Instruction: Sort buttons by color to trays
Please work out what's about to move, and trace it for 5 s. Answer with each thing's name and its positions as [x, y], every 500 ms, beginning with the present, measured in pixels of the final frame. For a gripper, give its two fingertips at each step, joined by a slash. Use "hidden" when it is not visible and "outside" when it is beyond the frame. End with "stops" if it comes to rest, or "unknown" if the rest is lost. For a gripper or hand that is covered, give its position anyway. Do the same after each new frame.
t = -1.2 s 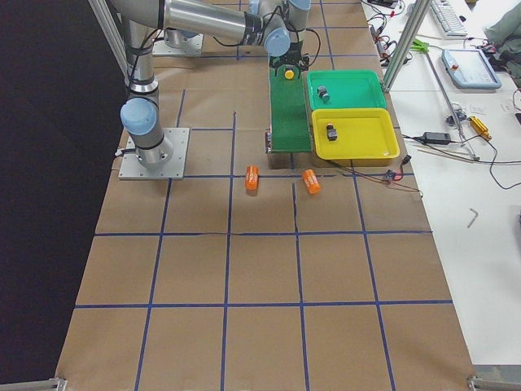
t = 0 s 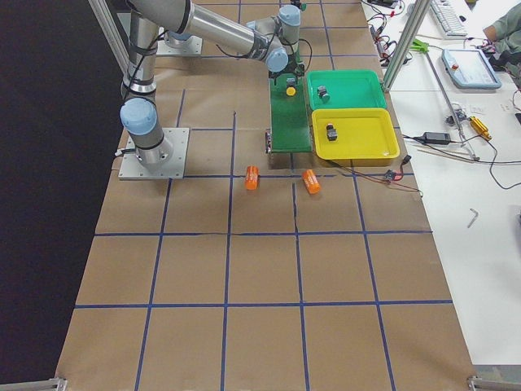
yellow push button: [291, 87] [295, 93] [300, 100] [312, 107] [327, 116] [342, 125] [348, 129] stops
green push button: hidden hidden hidden hidden hidden hidden hidden hidden [283, 75] [284, 81] [288, 87]
robot's left gripper: [296, 10]/[292, 12] [293, 22]/[288, 23] [285, 33]/[279, 33] [284, 38]/[276, 37] [291, 25]/[275, 27] [282, 8]/[273, 15] outside/[270, 5] outside stops
robot's right gripper: [276, 87]/[296, 86] [283, 99]/[296, 98] [293, 104]/[302, 103] [317, 110]/[328, 108] [343, 121]/[353, 118] [340, 119]/[357, 115] [312, 96]/[333, 96] [283, 83]/[305, 85] [277, 72]/[297, 74] [277, 76]/[297, 78] [277, 89]/[296, 90]

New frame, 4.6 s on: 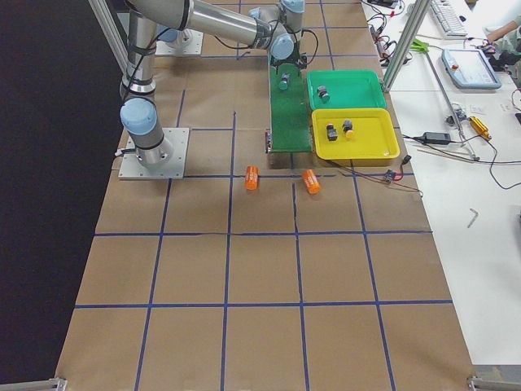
green push button: [284, 81] [288, 87] [293, 93] [303, 94] [329, 84] [340, 84] [341, 88] stops
robot's right gripper: [277, 77]/[296, 79] [278, 90]/[296, 90] [285, 98]/[293, 98] [297, 93]/[305, 92] [325, 83]/[332, 82] [338, 82]/[346, 80] [332, 83]/[347, 79] [321, 75]/[342, 72] [291, 68]/[314, 70] [265, 59]/[285, 69] [274, 47]/[283, 62]

